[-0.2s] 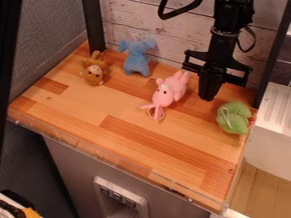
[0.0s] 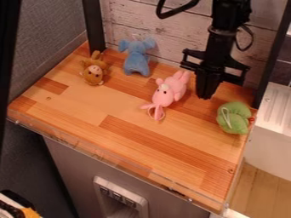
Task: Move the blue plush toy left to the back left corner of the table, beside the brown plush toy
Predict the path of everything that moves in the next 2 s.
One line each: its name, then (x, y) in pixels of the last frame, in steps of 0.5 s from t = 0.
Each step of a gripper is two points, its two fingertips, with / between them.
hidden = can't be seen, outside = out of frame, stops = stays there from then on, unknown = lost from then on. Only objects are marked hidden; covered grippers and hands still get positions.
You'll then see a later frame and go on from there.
blue plush toy: (137, 57) (137, 57) (119, 53) (112, 52) (109, 52)
black robot gripper: (200, 97)/(207, 99) (149, 70)/(170, 76) (104, 55)/(126, 60) (97, 56)/(120, 60) (94, 56)/(115, 59)

